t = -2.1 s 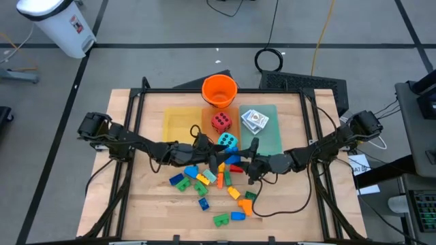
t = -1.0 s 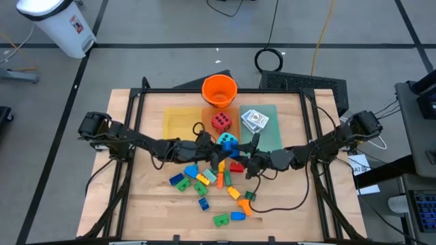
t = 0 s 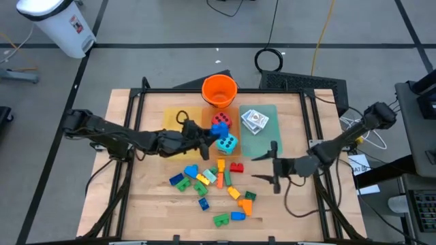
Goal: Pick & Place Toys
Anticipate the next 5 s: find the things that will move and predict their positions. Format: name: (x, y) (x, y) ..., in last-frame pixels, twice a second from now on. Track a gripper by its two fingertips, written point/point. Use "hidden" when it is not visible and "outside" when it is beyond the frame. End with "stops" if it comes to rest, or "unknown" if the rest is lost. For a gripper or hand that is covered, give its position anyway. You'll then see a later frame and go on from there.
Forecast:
blue two-stud block: (219, 130) (201, 121) (186, 116) (186, 125) (185, 134) stops
dark green square block: (250, 196) (250, 196) (250, 196) (250, 196) (250, 196) (250, 196) (250, 196) (250, 196) (250, 195) (252, 183) (242, 166)
robot's left gripper: (217, 129)/(220, 133) (216, 121)/(219, 125) (178, 115)/(183, 118) (180, 129)/(185, 130) (182, 128)/(194, 135) (198, 126)/(207, 138) (204, 136)/(211, 150) (204, 136)/(211, 150) (204, 136)/(211, 150) (205, 136)/(212, 150) (227, 149)/(230, 162)
robot's right gripper: (251, 173)/(251, 161) (265, 177)/(263, 166) (271, 171)/(269, 162) (271, 171)/(269, 162) (271, 171)/(269, 161) (269, 172)/(267, 163) (258, 199)/(253, 188) (254, 202)/(254, 188) (251, 199)/(251, 189) (254, 188)/(254, 183) (241, 164)/(242, 160)

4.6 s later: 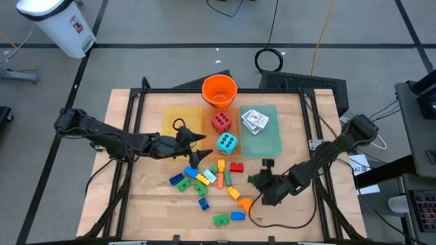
dark green square block: (253, 180) (240, 162) (235, 156) (217, 146) (194, 134) (182, 128) (178, 125) stops
robot's left gripper: (207, 136)/(213, 150) (232, 150)/(235, 163) (237, 150)/(241, 158) (234, 143)/(235, 145) (194, 124)/(197, 126) (180, 128)/(183, 129) (176, 121)/(181, 122) (177, 124)/(186, 126) (196, 133)/(200, 142) (182, 135)/(182, 143) (181, 135)/(181, 143)
robot's right gripper: (253, 183)/(254, 178) (239, 161)/(239, 156) (235, 156)/(236, 151) (239, 158)/(241, 151) (259, 163)/(261, 154) (259, 162)/(261, 154) (259, 164)/(260, 156) stops

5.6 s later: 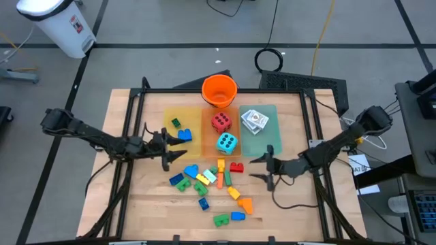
red block: (236, 167) (236, 167) (242, 171) (247, 174) (250, 175) (251, 176) (258, 173) (254, 161) (254, 159) (253, 157) (251, 155)
robot's left gripper: (187, 141)/(187, 151) (189, 142)/(191, 151) (189, 142)/(191, 151) (189, 142)/(191, 151) (189, 142)/(191, 151) (189, 143)/(191, 151) (189, 141)/(190, 149) (202, 142)/(203, 151) (237, 151)/(239, 160) (247, 149)/(252, 163) (247, 146)/(254, 158)
robot's right gripper: (249, 173)/(250, 163) (239, 180)/(239, 165) (245, 189)/(243, 177) (252, 181)/(251, 169) (251, 180)/(250, 169) (252, 178)/(251, 173) (259, 175)/(258, 169) (254, 162)/(255, 156) (254, 159)/(255, 153) stops

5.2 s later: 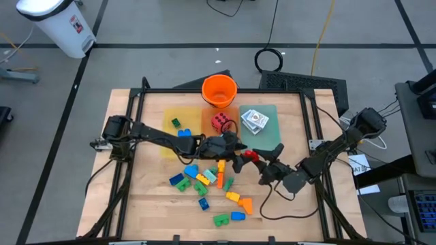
red block: (251, 154) (251, 153) (249, 149) (227, 138) (206, 138) (197, 143) (195, 143) (185, 122) (193, 128) stops
robot's left gripper: (248, 146)/(254, 157) (250, 151)/(252, 156) (249, 151)/(251, 156) (227, 130)/(230, 135) (199, 128)/(202, 132) (193, 165)/(190, 170) (196, 149)/(195, 154) (184, 121)/(189, 123) (181, 117)/(191, 121) stops
robot's right gripper: (250, 156)/(253, 151) (250, 155)/(252, 150) (258, 163)/(264, 150) (270, 171)/(273, 156) (273, 168)/(275, 155) (273, 167)/(275, 154) (273, 167)/(275, 154) (273, 167)/(275, 154) (270, 162)/(273, 150) (264, 174)/(265, 161) (251, 209)/(247, 193)

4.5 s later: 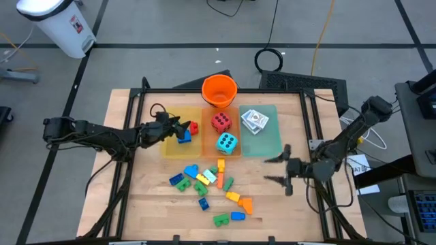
orange sloped block: (246, 205) (246, 205) (246, 205) (247, 205) (247, 205) (246, 194) (243, 164) (235, 144) (230, 137) (229, 137) (217, 127)
robot's left gripper: (181, 117)/(191, 122) (181, 117)/(191, 122) (183, 119)/(192, 124) (183, 119)/(192, 124) (183, 119)/(192, 124) (183, 119)/(192, 124) (186, 117)/(193, 120) (199, 125)/(204, 132) (230, 129)/(234, 141) (234, 132)/(236, 138) (222, 121)/(224, 125)
robot's right gripper: (264, 174)/(265, 161) (251, 209)/(247, 193) (247, 215)/(244, 198) (249, 216)/(245, 199) (247, 212)/(245, 200) (249, 209)/(245, 196) (243, 169)/(244, 158) (234, 150)/(236, 139) (228, 142)/(231, 132) (228, 142)/(230, 131) (241, 146)/(247, 131)

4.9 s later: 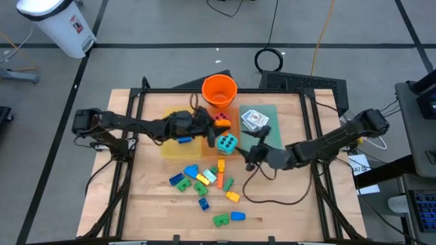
orange sloped block: (222, 126) (196, 129) (191, 139) (190, 144) (189, 148) (189, 148) (189, 148) (189, 148) (189, 148) (189, 148) hidden
yellow block: (233, 197) (233, 197) (233, 197) (233, 197) (233, 197) (233, 197) (233, 197) (233, 196) (232, 182) (229, 167) (227, 161)
robot's left gripper: (228, 124)/(230, 128) (200, 128)/(204, 130) (194, 138)/(197, 139) (192, 133)/(200, 138) (194, 130)/(200, 135) (194, 129)/(201, 135) (194, 129)/(201, 135) (194, 129)/(201, 135) (198, 131)/(203, 137) (213, 144)/(215, 153) (230, 153)/(231, 164)
robot's right gripper: (236, 145)/(241, 131) (252, 148)/(257, 135) (252, 147)/(257, 135) (247, 160)/(250, 147) (236, 189)/(235, 175) (233, 203)/(233, 189) (233, 202)/(234, 191) (234, 199)/(234, 193) (233, 190)/(233, 185) (228, 164)/(229, 160) (228, 156)/(228, 153)

